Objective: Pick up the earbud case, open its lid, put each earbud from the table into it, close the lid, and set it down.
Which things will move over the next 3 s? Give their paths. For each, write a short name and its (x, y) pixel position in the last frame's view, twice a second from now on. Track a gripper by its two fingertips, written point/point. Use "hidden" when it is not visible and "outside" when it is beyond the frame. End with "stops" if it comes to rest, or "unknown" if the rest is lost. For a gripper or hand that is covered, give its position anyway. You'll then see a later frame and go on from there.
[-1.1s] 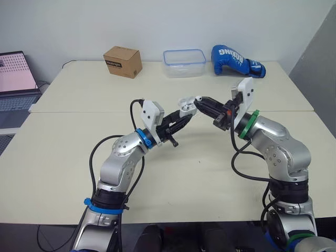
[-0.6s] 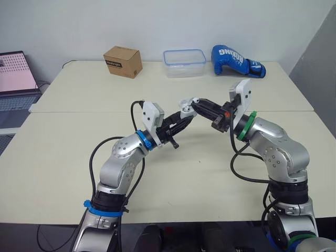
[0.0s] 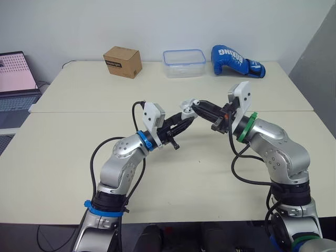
white earbud case: (188, 110) (188, 108) (189, 107) (191, 122) (192, 134) (191, 138) (187, 153)
left gripper: (194, 117)/(187, 112) (194, 116)/(186, 111) (194, 115)/(186, 110) (194, 129)/(189, 122) (194, 140)/(190, 133) (194, 143)/(189, 138) (192, 158)/(187, 155)
right gripper: (192, 106)/(195, 101) (190, 107)/(198, 100) (200, 117)/(207, 109) (192, 120)/(196, 116) (189, 123)/(191, 121) (200, 131)/(206, 124) (198, 162)/(209, 142)

